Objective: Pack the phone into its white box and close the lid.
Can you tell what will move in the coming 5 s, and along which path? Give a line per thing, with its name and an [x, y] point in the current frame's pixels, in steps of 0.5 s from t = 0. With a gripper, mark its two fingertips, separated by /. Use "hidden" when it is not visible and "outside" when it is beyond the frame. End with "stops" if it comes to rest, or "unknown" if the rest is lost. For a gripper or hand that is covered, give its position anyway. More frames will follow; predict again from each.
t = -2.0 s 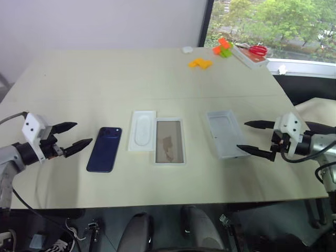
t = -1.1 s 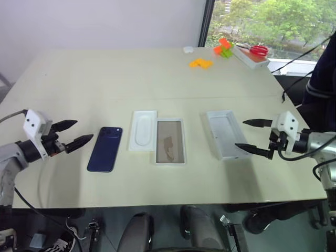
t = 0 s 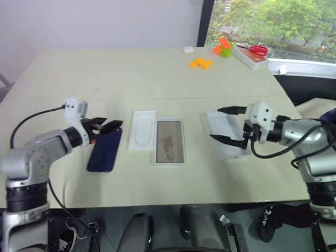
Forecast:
white insert tray: [143, 131] [143, 131] [144, 131] [148, 130] [148, 119] [169, 140] [173, 142] [172, 139] [170, 137] [172, 140] [172, 141]
white box base: [170, 141] [170, 141] [171, 141] [176, 142] [177, 142] [176, 142] stops
left gripper: [107, 119]/[123, 122] [132, 126]/[140, 122] [136, 131]/[145, 125] [138, 132]/[140, 128] [137, 120]/[139, 118] [160, 141]/[161, 136] [165, 144]/[165, 138] [166, 142]/[170, 135] [167, 139]/[176, 131] [165, 133]/[174, 127] [168, 140]/[172, 137]
right gripper: [217, 110]/[209, 135] [213, 110]/[204, 134] [213, 109]/[204, 134] [214, 110]/[205, 134] [216, 114]/[207, 138] [218, 127]/[215, 153] [218, 124]/[214, 150] [219, 122]/[213, 148] [219, 121]/[213, 147] [218, 120]/[211, 145] [217, 117]/[211, 142]

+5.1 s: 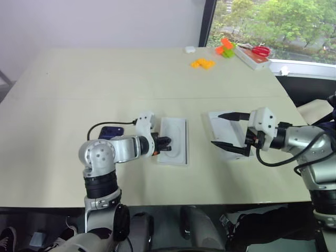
left gripper: [169, 142]/[171, 139] [171, 143]/[173, 141] [170, 142]/[173, 140] [162, 133]/[164, 132] [153, 125]/[155, 123] [135, 118]/[140, 118] [109, 121]/[121, 124] [90, 130]/[96, 126] [84, 138]/[89, 136] [88, 140]/[94, 136] [94, 140]/[101, 136]
right gripper: [217, 116]/[211, 141] [219, 113]/[211, 139] [220, 111]/[211, 136] [219, 109]/[210, 134] [217, 108]/[208, 132] [205, 110]/[197, 135] [195, 107]/[188, 133] [162, 111]/[160, 135] [130, 132]/[130, 135] [122, 142]/[122, 144] [123, 149]/[123, 151]

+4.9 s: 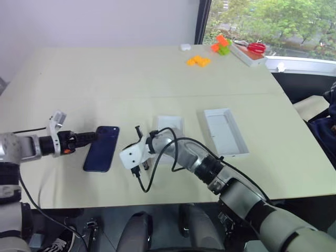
dark blue phone: [101, 149] [108, 151] [111, 151] [111, 148] [110, 144] [118, 135] [154, 129] [165, 134] [167, 138] stops
white box lid with phone picture: [225, 132] [225, 132] [225, 132] [226, 133] [227, 133] [231, 135] [229, 134] stops
left gripper: [92, 140]/[99, 135] [102, 143]/[109, 139] [110, 145]/[116, 142] [113, 145]/[117, 142] [113, 145]/[116, 143] [120, 139]/[122, 137] [156, 133]/[159, 131] [167, 138]/[170, 136] [170, 138]/[175, 136] [171, 133]/[181, 131] [165, 134]/[174, 130]
right gripper: [123, 149]/[123, 151] [124, 147]/[124, 149] [124, 145]/[124, 147] [125, 132]/[123, 138] [125, 111]/[120, 125] [150, 100]/[142, 125] [195, 117]/[189, 141] [206, 117]/[200, 141] [206, 114]/[199, 138] [205, 112]/[197, 137] [203, 111]/[195, 135]

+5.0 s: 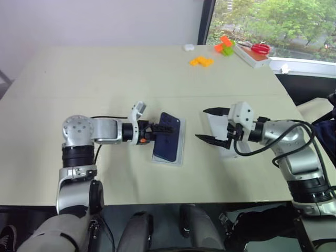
white box lid with phone picture: [228, 133] [228, 133] [228, 133] [228, 133] [228, 133] [228, 133] [230, 134] [230, 134] [230, 134] [230, 134] [216, 123]
left gripper: [165, 134]/[174, 130] [159, 139]/[168, 137] [156, 135]/[162, 133] [158, 140]/[161, 139] [159, 144]/[163, 145] [145, 117]/[153, 127] [139, 111]/[147, 128] [140, 115]/[149, 133] [142, 113]/[152, 131] [143, 112]/[153, 130] [138, 108]/[148, 125]
right gripper: [203, 111]/[195, 135] [202, 111]/[194, 135] [195, 115]/[189, 134] [178, 133]/[176, 136] [179, 144]/[176, 147] [208, 127]/[197, 134] [220, 132]/[206, 135] [218, 137]/[203, 132] [217, 139]/[203, 135] [217, 140]/[206, 137] [206, 126]/[201, 124]

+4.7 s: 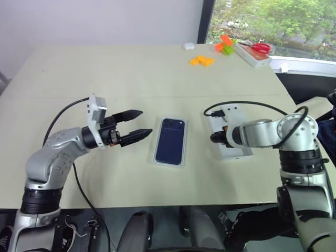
white box lid with phone picture: [230, 134] [207, 116] [185, 99] [171, 99] [159, 117] [153, 128] [153, 131] [156, 133] [163, 136] [168, 141] [169, 141]
left gripper: [143, 112]/[153, 130] [134, 106]/[145, 122] [126, 100]/[137, 113] [124, 99]/[135, 111] [123, 99]/[134, 112] [123, 106]/[134, 118] [129, 119]/[137, 126] [142, 127]/[144, 128] [152, 131]/[154, 132] [154, 132]/[156, 133] [150, 135]/[152, 136]
right gripper: [216, 140]/[210, 138] [200, 117]/[195, 114] [183, 94]/[181, 91] [171, 93]/[169, 90] [160, 111]/[158, 108] [154, 121]/[152, 118] [153, 126]/[151, 123] [160, 129]/[155, 124] [174, 132]/[164, 123] [186, 136]/[180, 135] [192, 133]/[187, 140]

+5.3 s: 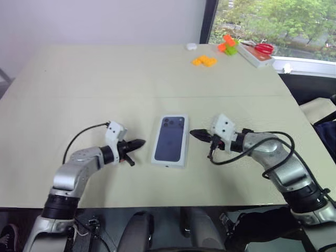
left gripper: [144, 141]/[146, 141] [156, 138]/[158, 139] [156, 137]/[158, 138] [157, 134]/[159, 136] [160, 135]/[161, 137] [157, 138]/[158, 139] [156, 139]/[158, 141] [157, 134]/[158, 135] [157, 117]/[159, 118] [163, 129]/[165, 131] [159, 140]/[160, 141]
right gripper: [191, 131]/[190, 132] [190, 131]/[189, 133] [188, 133]/[188, 135] [189, 134]/[189, 136] [192, 139]/[192, 140] [190, 139]/[189, 140] [189, 140]/[188, 141] [190, 133]/[190, 135] [194, 114]/[193, 115] [187, 135]/[186, 137] [184, 148]/[183, 150]

